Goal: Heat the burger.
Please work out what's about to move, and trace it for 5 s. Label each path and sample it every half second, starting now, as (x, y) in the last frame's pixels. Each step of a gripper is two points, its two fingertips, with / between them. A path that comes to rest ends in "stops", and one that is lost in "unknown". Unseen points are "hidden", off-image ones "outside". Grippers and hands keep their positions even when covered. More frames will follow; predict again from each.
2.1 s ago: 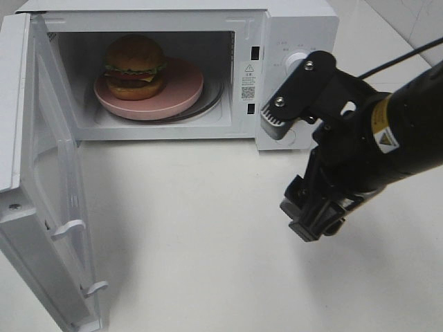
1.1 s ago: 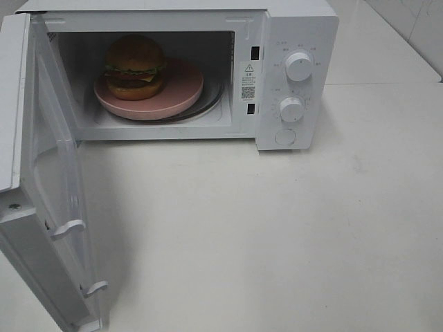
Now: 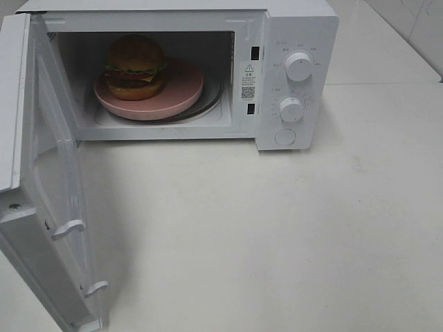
white microwave door: (46, 170) (46, 170) (46, 170) (46, 170) (46, 170) (46, 170) (46, 170) (46, 170) (46, 170) (46, 170) (87, 152)

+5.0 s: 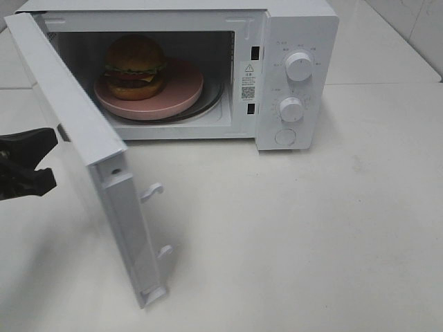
white microwave door: (87, 152) (129, 124) (145, 103) (149, 91) (150, 85) stops
left gripper: (51, 133)/(55, 138) (91, 102)/(96, 106) (136, 82)/(141, 84) (172, 61)/(178, 64) (207, 61)/(213, 63) (223, 67)/(229, 69) (227, 99)/(233, 102) (218, 180)/(225, 184) (138, 182)/(145, 186) outside outside

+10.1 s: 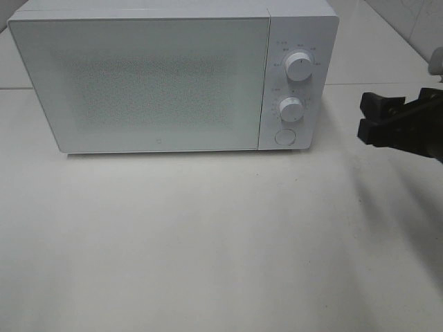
right gripper: (365, 101)/(422, 97) (340, 114)/(399, 110) (315, 126)/(375, 124) (290, 139)/(352, 137) (281, 128)/(340, 126) (272, 117)/(329, 115) (266, 107)/(320, 106) (263, 109)/(316, 108) (264, 109)/(313, 108) (272, 109)/(308, 108) (279, 108)/(304, 110)

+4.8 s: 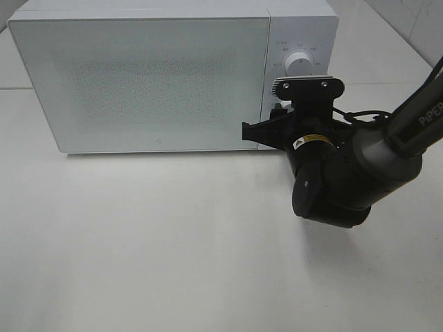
right gripper: (278, 109)/(304, 109) (279, 106)/(303, 113) (287, 98)/(296, 120) (292, 98)/(290, 121) (293, 98)/(289, 121) (291, 97)/(289, 122) (281, 97)/(288, 128) (272, 96)/(288, 133) (266, 129)/(295, 145) (303, 182)/(324, 153) (359, 188)/(408, 144)

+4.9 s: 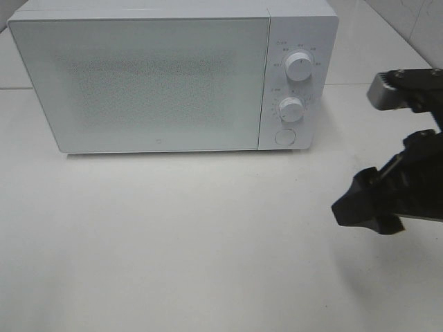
right gripper: (359, 188)/(408, 144) outside outside outside outside outside outside outside (395, 73)/(428, 69) (370, 103)/(416, 99) (346, 133)/(404, 129)

